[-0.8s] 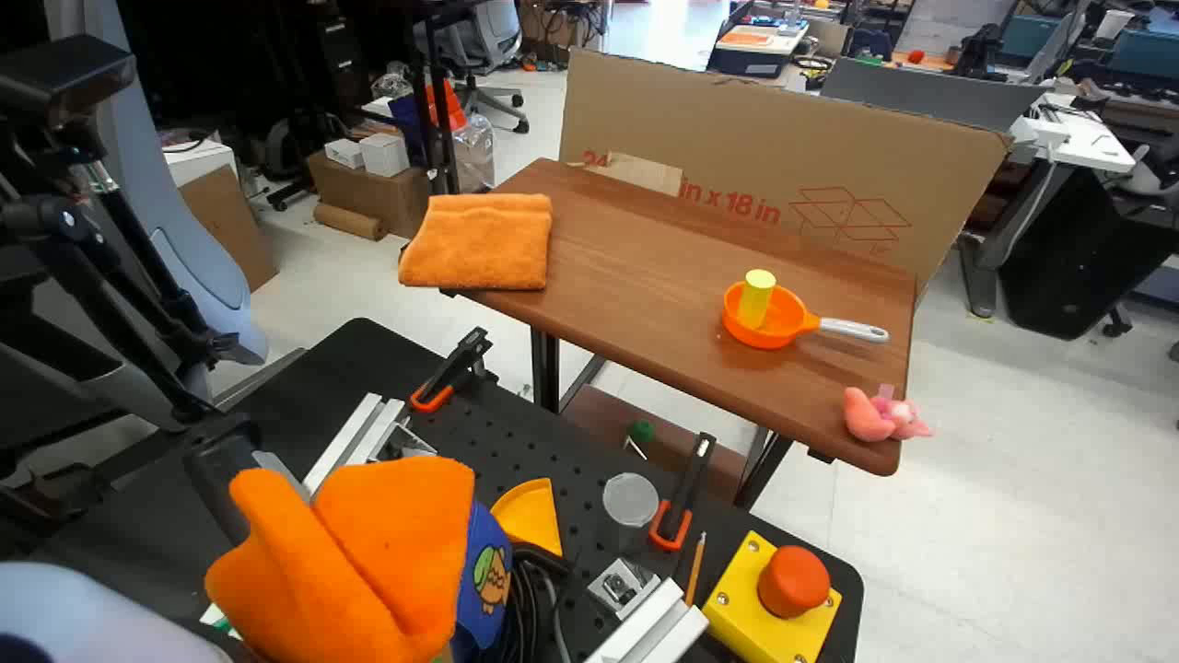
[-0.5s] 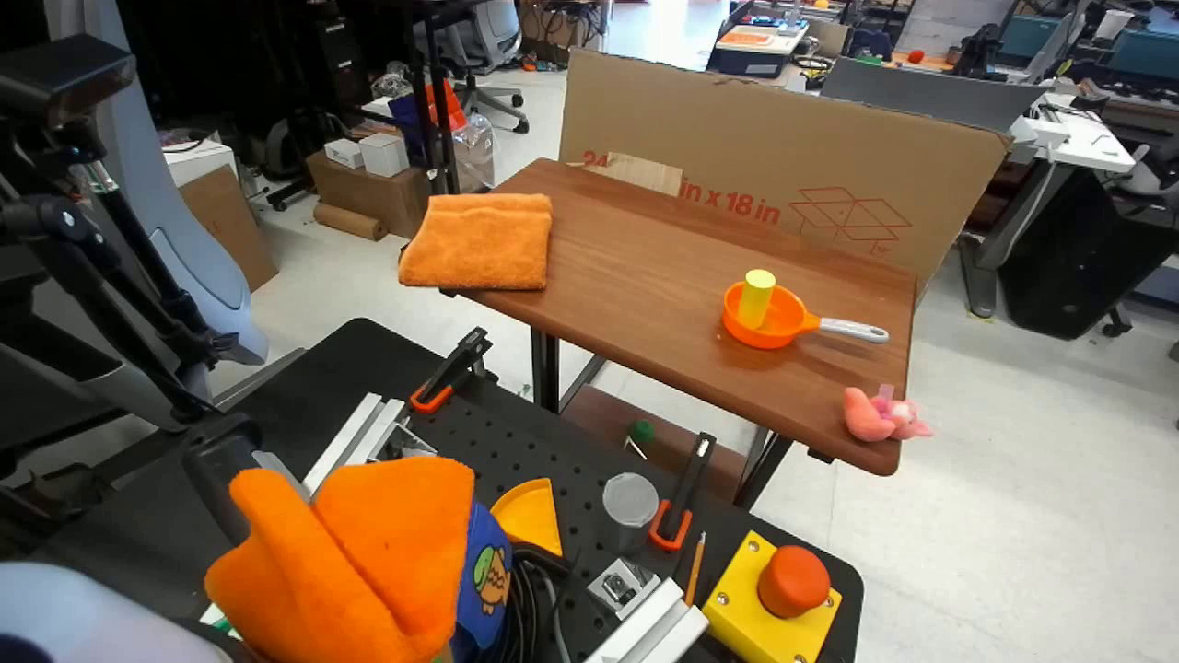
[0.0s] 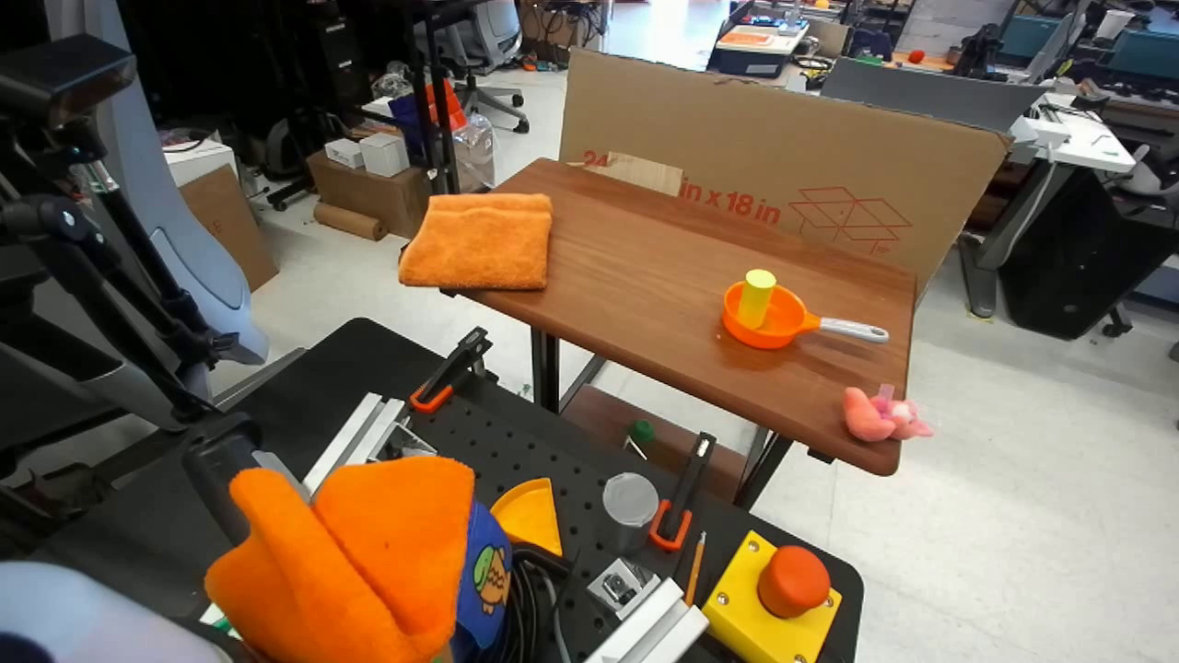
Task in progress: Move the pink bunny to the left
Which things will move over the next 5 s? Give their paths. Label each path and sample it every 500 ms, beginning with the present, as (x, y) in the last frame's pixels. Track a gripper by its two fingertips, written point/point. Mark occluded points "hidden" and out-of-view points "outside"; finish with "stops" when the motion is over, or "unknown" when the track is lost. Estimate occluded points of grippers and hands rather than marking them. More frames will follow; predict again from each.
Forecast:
pink plush bunny: (882, 414) (882, 414) (882, 414) (882, 414) (882, 414) (881, 414) (876, 411) (871, 409) (864, 405) (825, 345) (707, 229)
yellow cylinder: (755, 298) (755, 298) (755, 298) (755, 298) (755, 298) (758, 299) (772, 302) (786, 306) stops
robot gripper: outside (857, 179)/(989, 263) (870, 242)/(982, 312) (885, 309)/(975, 364) (894, 366)/(969, 407) (889, 385)/(964, 423) (884, 388)/(937, 420) (880, 391)/(910, 418) (873, 391)/(890, 415) (835, 331)/(850, 354) (720, 220)/(730, 237)

